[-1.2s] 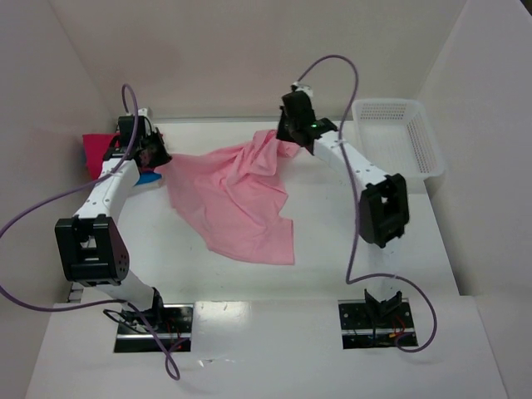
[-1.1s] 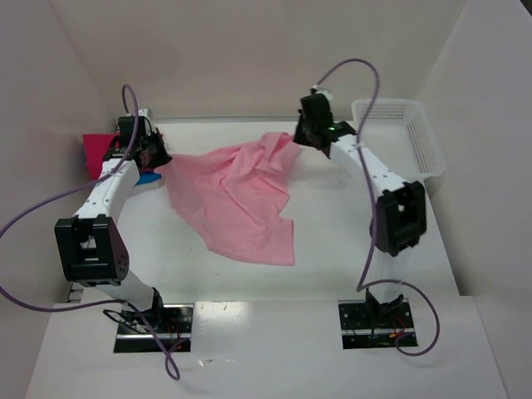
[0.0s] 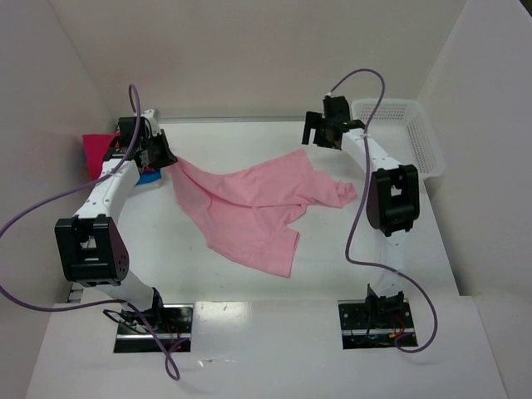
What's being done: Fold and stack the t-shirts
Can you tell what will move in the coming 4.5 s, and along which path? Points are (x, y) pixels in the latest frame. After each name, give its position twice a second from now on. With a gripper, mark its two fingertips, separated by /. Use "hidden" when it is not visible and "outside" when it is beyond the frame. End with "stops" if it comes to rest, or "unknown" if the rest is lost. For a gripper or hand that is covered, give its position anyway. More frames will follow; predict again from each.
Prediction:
pink t-shirt: (254, 209) (254, 209) (254, 209) (254, 209) (253, 201) (249, 182) (244, 184) (238, 197) (232, 242) (234, 232)
robot's left gripper: (176, 160)/(176, 160) (175, 160)/(175, 160) (176, 160)/(176, 160) (176, 161)/(176, 161) (176, 161)/(176, 161) (155, 107)/(155, 107) (88, 61)/(88, 61) (59, 128)/(59, 128) (148, 153)/(148, 153) (163, 166)/(163, 166)
robot's right gripper: (304, 142)/(328, 145) (287, 148)/(309, 148) (291, 151)/(309, 150) (294, 154)/(306, 154) (300, 150)/(300, 150) (319, 78)/(319, 78) (438, 60)/(438, 60) (430, 123)/(430, 123) (339, 169)/(339, 169) (321, 169)/(321, 169)

